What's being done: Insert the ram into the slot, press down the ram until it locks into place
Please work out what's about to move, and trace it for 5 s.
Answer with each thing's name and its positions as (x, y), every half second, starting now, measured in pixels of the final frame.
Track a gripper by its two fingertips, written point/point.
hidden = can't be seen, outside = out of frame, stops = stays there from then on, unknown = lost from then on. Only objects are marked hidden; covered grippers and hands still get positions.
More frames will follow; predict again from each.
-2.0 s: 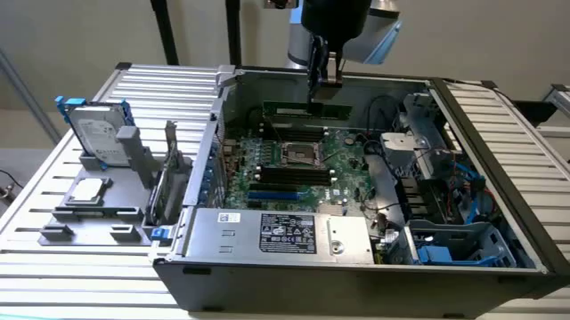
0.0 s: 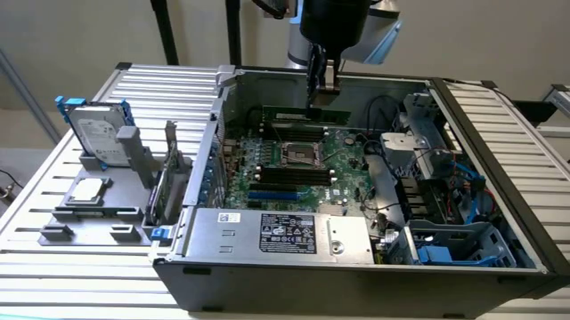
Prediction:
green RAM stick: (305, 116) (304, 120) (303, 124) (301, 128) (299, 132) (299, 136) (298, 140) (298, 144) (297, 148) (297, 152) (297, 156)
gripper: (305, 101)/(305, 102) (304, 105)/(304, 107) (302, 109)/(303, 111) (300, 113)/(301, 115) (298, 117)/(298, 119) (297, 121)/(297, 123) (296, 125)/(296, 126) (295, 129)/(296, 130) (295, 132)/(295, 134) (294, 136)/(294, 137) (293, 139)/(293, 141)

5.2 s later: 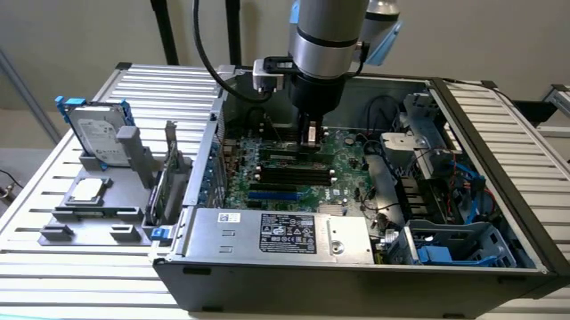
green RAM stick: (297, 157) (297, 160) (297, 162) (297, 164) (297, 166) stops
gripper: (293, 140)/(293, 142) (292, 143)/(293, 145) (293, 145)/(293, 147) (294, 147)/(294, 148) (293, 149)/(294, 150) stops

